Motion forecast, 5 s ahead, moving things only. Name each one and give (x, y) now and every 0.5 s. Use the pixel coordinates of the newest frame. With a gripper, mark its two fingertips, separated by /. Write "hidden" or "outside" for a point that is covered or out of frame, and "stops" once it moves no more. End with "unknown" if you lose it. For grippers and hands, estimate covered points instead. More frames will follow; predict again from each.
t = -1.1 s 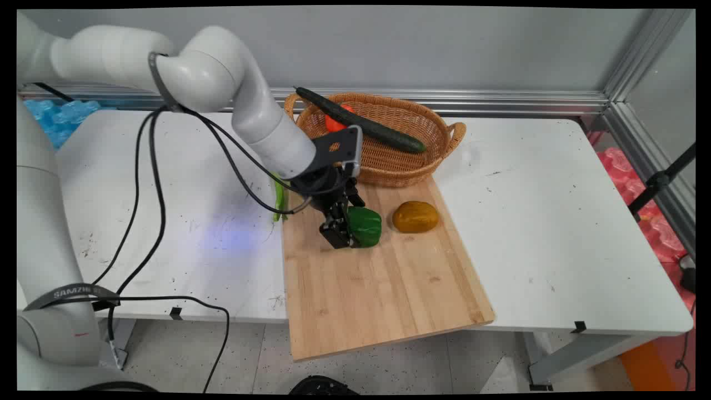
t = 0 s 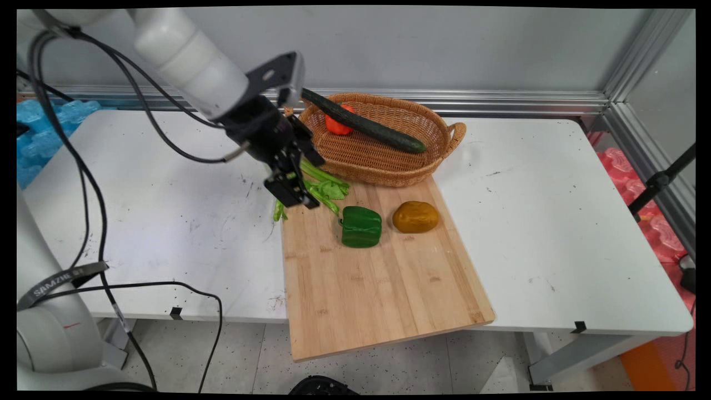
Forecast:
long green cucumber: (360, 123) (360, 123) (360, 123) (360, 123) (360, 123) (360, 123) (360, 123) (360, 123) (361, 123) (356, 114) (349, 103)
black robot gripper: (314, 206)/(322, 162) (297, 172)/(302, 130) (293, 138)/(294, 100) (302, 114)/(302, 77) (324, 117)/(326, 81) (346, 120)/(351, 85) (355, 131)/(366, 98) (364, 142)/(374, 110) (371, 139)/(376, 120) (366, 130)/(371, 111) (360, 119)/(365, 100)

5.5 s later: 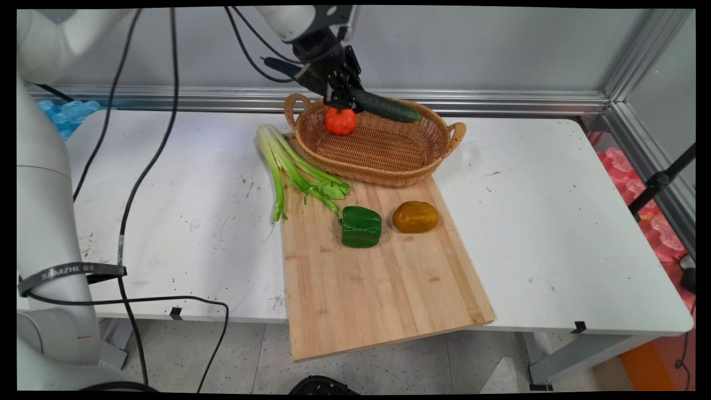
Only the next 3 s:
long green cucumber: (343, 93) (338, 93) (334, 110) (337, 144) (346, 187) (361, 228) (371, 256)
black robot gripper: (353, 109)/(359, 90) (351, 109)/(355, 89) (353, 126)/(356, 104) (358, 162)/(361, 138) (368, 205)/(370, 180) (384, 244)/(383, 219) (392, 272)/(391, 247)

